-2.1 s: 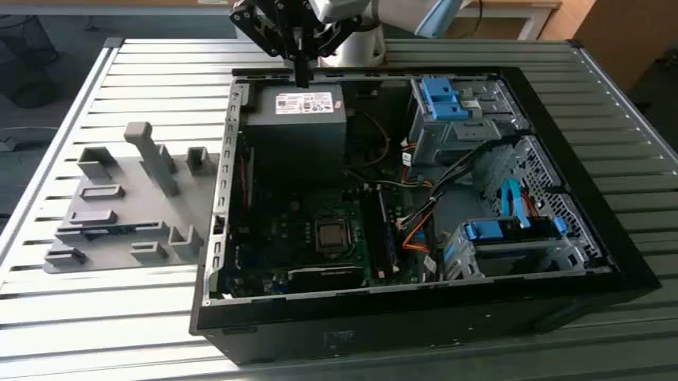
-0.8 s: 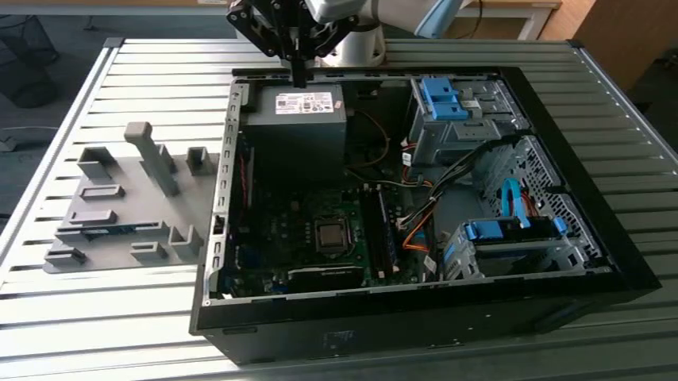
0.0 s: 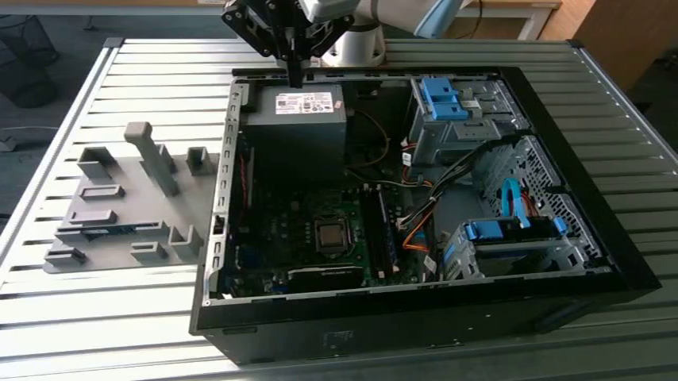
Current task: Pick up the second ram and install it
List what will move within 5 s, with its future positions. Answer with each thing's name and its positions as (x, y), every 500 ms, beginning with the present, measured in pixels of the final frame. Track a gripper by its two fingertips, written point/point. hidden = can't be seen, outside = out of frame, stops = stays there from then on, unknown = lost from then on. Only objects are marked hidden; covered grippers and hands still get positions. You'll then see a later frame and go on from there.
gripper: (298, 90)/(297, 90) (296, 90)/(296, 90) (295, 90)/(294, 90) (293, 90)/(293, 90) (292, 91)/(292, 91) (292, 91)/(291, 91) (291, 91)/(290, 91) (289, 91)/(288, 91) (286, 91)/(286, 91) stops

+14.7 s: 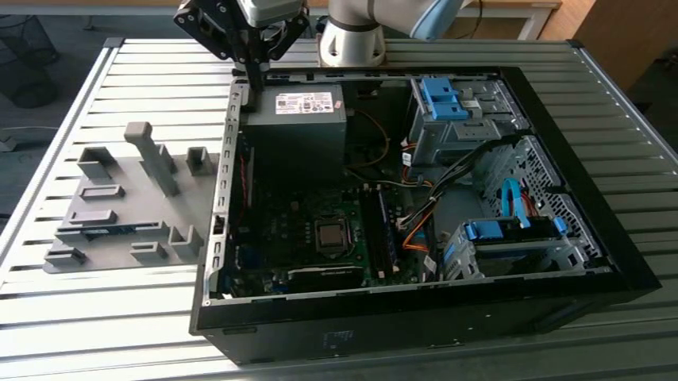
gripper: (260, 93)/(260, 93) (259, 93)/(259, 93) (258, 93)/(257, 93) (257, 93)/(256, 93) (256, 93)/(255, 93) (255, 93)/(254, 93) (253, 93)/(253, 93) (250, 93)/(249, 93) (244, 94)/(244, 94) (236, 94)/(236, 94) (228, 94)/(227, 94)

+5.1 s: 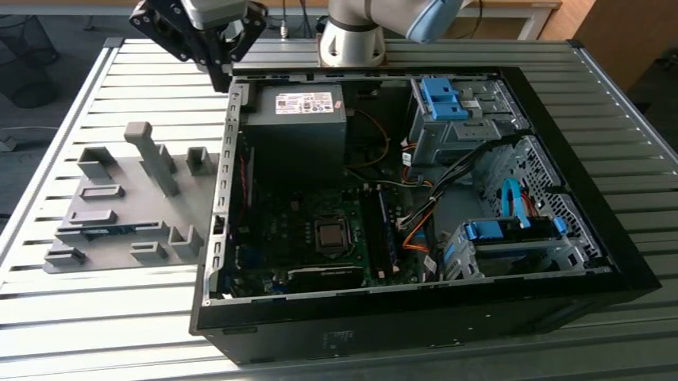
gripper: (226, 94)/(225, 94) (217, 94)/(217, 94) (209, 95)/(208, 95) (205, 95)/(205, 95) (205, 95)/(205, 95) (202, 96)/(201, 96) (195, 96)/(194, 96) (188, 97)/(187, 97) stops

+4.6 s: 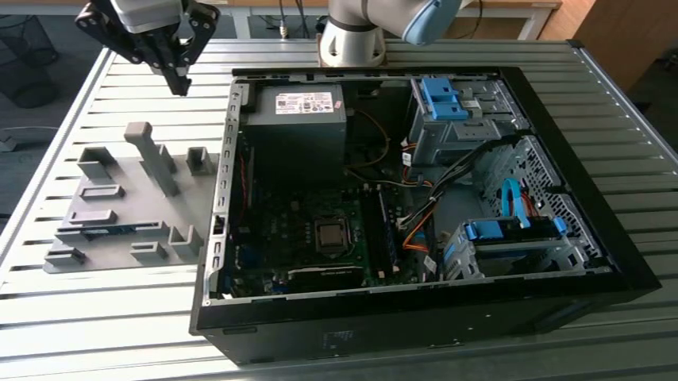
gripper: (185, 97)/(185, 97) (183, 97)/(183, 97) (182, 97)/(181, 97) (181, 97)/(180, 97) (179, 99)/(179, 99) (176, 104)/(176, 104) (172, 109)/(171, 109) (163, 112)/(163, 112) (152, 116)/(151, 116) (143, 123)/(143, 123) (128, 126)/(127, 126)

